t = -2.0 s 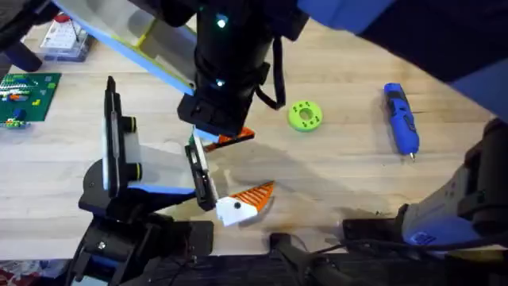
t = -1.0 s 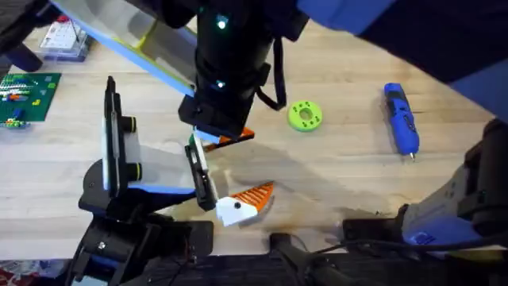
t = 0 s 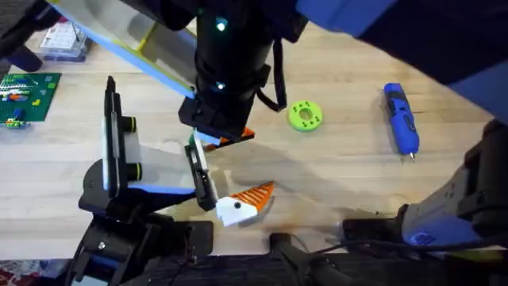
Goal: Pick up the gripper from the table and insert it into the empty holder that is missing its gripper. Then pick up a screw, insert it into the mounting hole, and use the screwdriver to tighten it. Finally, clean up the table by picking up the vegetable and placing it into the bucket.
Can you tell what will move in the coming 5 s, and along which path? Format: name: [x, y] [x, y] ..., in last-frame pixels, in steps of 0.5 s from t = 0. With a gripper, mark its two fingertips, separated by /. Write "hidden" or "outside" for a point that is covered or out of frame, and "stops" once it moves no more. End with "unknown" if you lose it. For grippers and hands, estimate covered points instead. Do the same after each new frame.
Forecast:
robot's right gripper: [220, 129]/[220, 129] [219, 132]/[219, 132] [218, 133]/[218, 133] [219, 134]/[219, 134] [219, 136]/[219, 136] [218, 136]/[218, 136] [216, 135]/[216, 135] [215, 134]/[215, 134] [215, 134]/[215, 134] [212, 141]/[218, 126] [212, 150]/[231, 104]

